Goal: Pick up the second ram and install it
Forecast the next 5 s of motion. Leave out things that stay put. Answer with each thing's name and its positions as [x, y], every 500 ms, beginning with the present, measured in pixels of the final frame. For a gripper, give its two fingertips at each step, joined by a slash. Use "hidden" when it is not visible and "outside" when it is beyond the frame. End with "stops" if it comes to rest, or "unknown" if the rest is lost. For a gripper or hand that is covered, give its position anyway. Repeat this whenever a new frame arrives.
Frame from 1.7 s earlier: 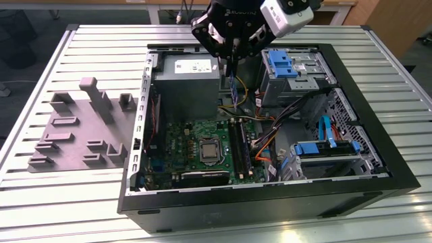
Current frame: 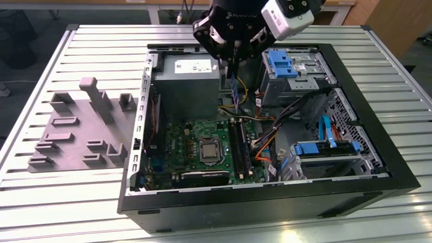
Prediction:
blue RAM stick: [234, 82] [234, 83] [234, 84] [234, 85] [234, 86] [234, 88] [234, 88] [235, 89] [235, 90] [236, 92] [237, 95]
gripper: [231, 80]/[229, 80] [231, 81]/[229, 82] [232, 83]/[229, 83] [231, 83]/[229, 83] [231, 84]/[229, 84] [231, 86]/[229, 86] [231, 87]/[229, 87] [232, 87]/[230, 87] [234, 87]/[232, 87] [234, 91]/[232, 91] [235, 94]/[233, 94]

